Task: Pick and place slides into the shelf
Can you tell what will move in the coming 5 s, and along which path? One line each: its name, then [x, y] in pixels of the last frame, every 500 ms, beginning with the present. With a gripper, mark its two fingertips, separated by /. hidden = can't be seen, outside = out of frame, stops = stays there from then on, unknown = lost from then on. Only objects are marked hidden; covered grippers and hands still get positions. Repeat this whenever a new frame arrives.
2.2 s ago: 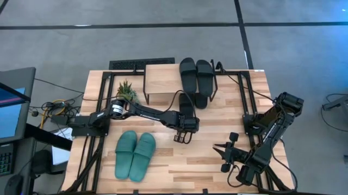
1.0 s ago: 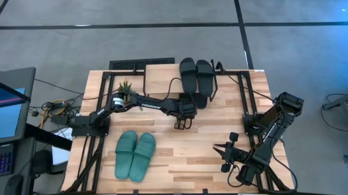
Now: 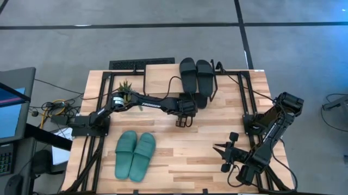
robot's left gripper: [187, 111]/[187, 111] [189, 110]/[189, 110] [190, 110]/[190, 110] [185, 116]/[185, 116] [184, 130]/[184, 130] [170, 132]/[170, 132] [149, 136]/[149, 136] [138, 145]/[138, 145] [130, 147]/[130, 147] [131, 152]/[131, 152] [134, 149]/[134, 151]
robot's right gripper: [213, 147]/[214, 144] [213, 147]/[214, 144] [213, 147]/[214, 144] [213, 147]/[214, 144] [213, 147]/[214, 144] [213, 148]/[213, 145] [210, 145]/[210, 143] [202, 145]/[203, 142] [200, 143]/[201, 141] stops

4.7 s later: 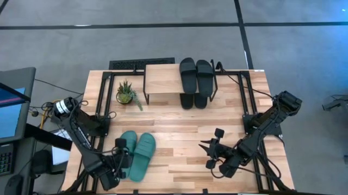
teal slide: [142, 157] [142, 157] [142, 157] [142, 157] [142, 157] [142, 157] [144, 157] [147, 153] [152, 149] [161, 144] [167, 144]
robot's left gripper: [134, 154]/[134, 154] [130, 146]/[130, 149] [125, 148]/[126, 151] stops
robot's right gripper: [199, 144]/[199, 141] [188, 153]/[188, 150] [169, 157]/[169, 152] [151, 166]/[151, 156] [143, 164]/[143, 156] [144, 158]/[145, 150] [149, 154]/[149, 148] [151, 147]/[152, 144] [153, 141]/[153, 141] [165, 134]/[165, 133] [170, 138]/[170, 137]

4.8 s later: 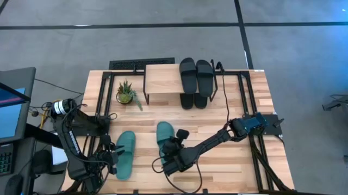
teal slide: [166, 144] [167, 144] [167, 145] [167, 145] [167, 145] [167, 143] [169, 138] [171, 131] [172, 126] [172, 122] [172, 120]
robot's right gripper: [170, 136]/[170, 136] [171, 140]/[172, 138] [169, 144]/[170, 138] [166, 147]/[165, 140] [165, 142]/[164, 137] [164, 138]/[164, 137] [168, 131]/[168, 131] [171, 122]/[171, 122] [171, 117]/[171, 116] stops

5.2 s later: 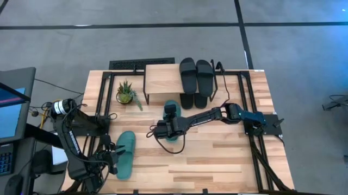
teal slide: [172, 120] [171, 118] [172, 115] [172, 114] [173, 115] [171, 122] [170, 120] [170, 115] [170, 101] [169, 88] [168, 77]
robot's right gripper: [170, 114]/[170, 114] [170, 112]/[170, 112] [172, 109]/[172, 109] [173, 108]/[173, 108] [172, 111]/[172, 111] [167, 114]/[167, 114] [167, 113]/[167, 113] [169, 107]/[169, 107] [170, 93]/[170, 93] [166, 79]/[166, 79] [167, 68]/[167, 68]

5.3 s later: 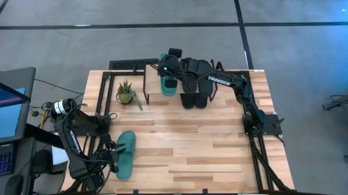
robot's right gripper: [167, 65]/[167, 65] [167, 65]/[167, 65] [168, 64]/[168, 64] [169, 63]/[169, 63] [170, 64]/[170, 64] [171, 66]/[171, 66] [174, 67]/[174, 67] [173, 68]/[173, 67] [171, 70]/[171, 67] stops

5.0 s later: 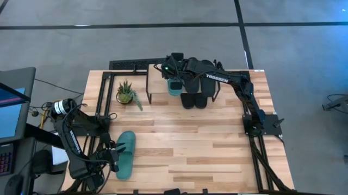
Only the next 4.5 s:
teal slide: [126, 155] [126, 155] [126, 155] [126, 155] [126, 155] [126, 155] [125, 154] [124, 153] [130, 151] [138, 147]
robot's left gripper: [125, 143]/[126, 146] [125, 143]/[126, 146] [125, 143]/[126, 146] [123, 143]/[124, 146] [122, 147]/[123, 150] [126, 148]/[126, 151] [126, 146]/[126, 149] [123, 144]/[123, 145] [129, 141]/[130, 141] [138, 138]/[138, 138]
robot's right gripper: [172, 71]/[172, 69] [173, 72]/[173, 68] [173, 75]/[173, 67] [177, 88]/[177, 79] [188, 111]/[188, 100] [202, 134]/[200, 123] [212, 148]/[212, 136] [216, 152]/[215, 140] [221, 160]/[222, 150] [232, 145]/[233, 136]

